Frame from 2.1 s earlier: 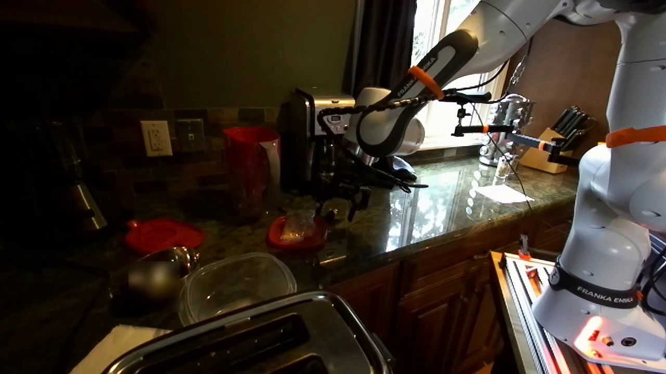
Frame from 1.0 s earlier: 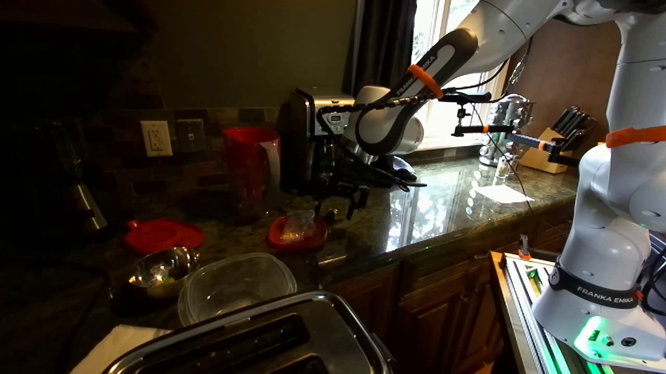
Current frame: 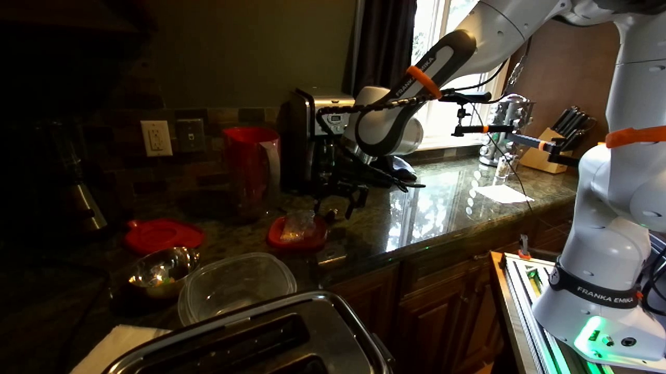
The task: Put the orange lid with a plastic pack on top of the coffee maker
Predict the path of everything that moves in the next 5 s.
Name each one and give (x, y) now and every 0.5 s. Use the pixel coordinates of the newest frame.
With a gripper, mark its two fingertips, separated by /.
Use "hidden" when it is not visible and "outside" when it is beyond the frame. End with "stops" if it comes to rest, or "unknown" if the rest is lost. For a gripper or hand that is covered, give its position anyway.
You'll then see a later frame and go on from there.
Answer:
orange lid: (297, 235) (297, 235) (297, 235) (297, 235) (297, 235) (296, 235) (292, 235) (291, 235) (290, 227) (302, 213) (321, 202)
clear plastic pack: (298, 226) (298, 226) (298, 226) (298, 226) (298, 226) (297, 226) (294, 227) (292, 226) (291, 218) (303, 206) (322, 197)
gripper: (346, 218)/(317, 212) (345, 218)/(316, 212) (342, 215)/(313, 208) (343, 215)/(315, 208) (341, 228)/(324, 225) (330, 232)/(322, 230) (323, 231)/(316, 230) (322, 229)/(319, 228) (317, 217)/(315, 216) (329, 210)/(327, 209) (348, 205)/(345, 204)

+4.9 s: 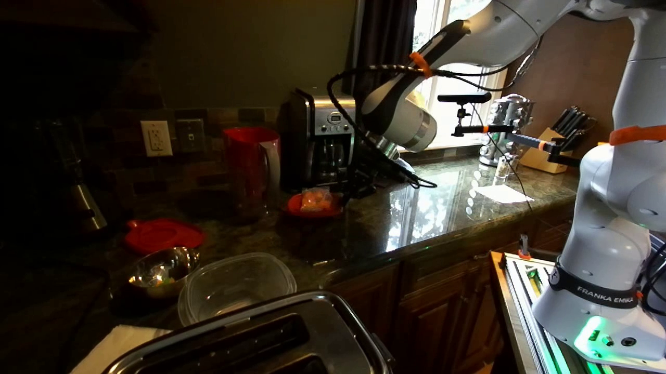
orange lid: (315, 205) (335, 197) (334, 208) (329, 198) (325, 189) (325, 166) (331, 137) (330, 105) (330, 78) (330, 72) (328, 66)
clear plastic pack: (316, 199) (335, 193) (335, 203) (330, 193) (326, 184) (326, 161) (332, 131) (331, 100) (332, 73) (332, 66) (330, 62)
gripper: (342, 206)/(340, 205) (361, 204)/(359, 202) (362, 212)/(360, 210) (353, 199)/(351, 198) (352, 195)/(350, 194) (352, 169)/(349, 167) (358, 142)/(356, 140) (358, 115)/(356, 113) (357, 86)/(356, 84) (355, 82)/(354, 80) (352, 76)/(351, 74)

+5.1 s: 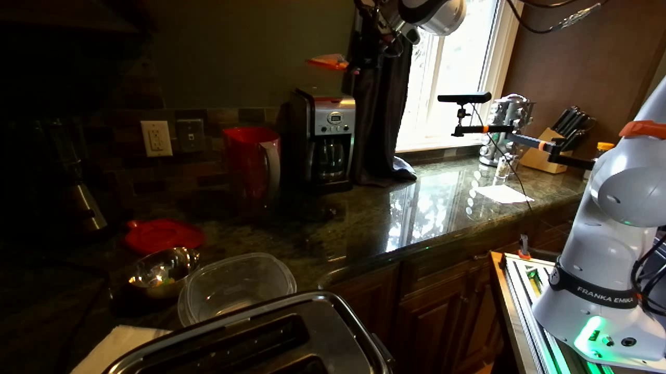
orange lid: (328, 64) (323, 67) (322, 75) (322, 83) (321, 89) stops
clear plastic pack: (329, 60) (321, 62) (320, 69) (320, 77) (319, 83) stops
gripper: (350, 73)/(349, 71) (335, 72)/(334, 71) (327, 75)/(326, 73) (329, 83)/(329, 82) (332, 91)/(331, 90) (334, 92)/(328, 80) (337, 88)/(329, 70) (348, 81)/(337, 62) (355, 96)/(340, 81) stops

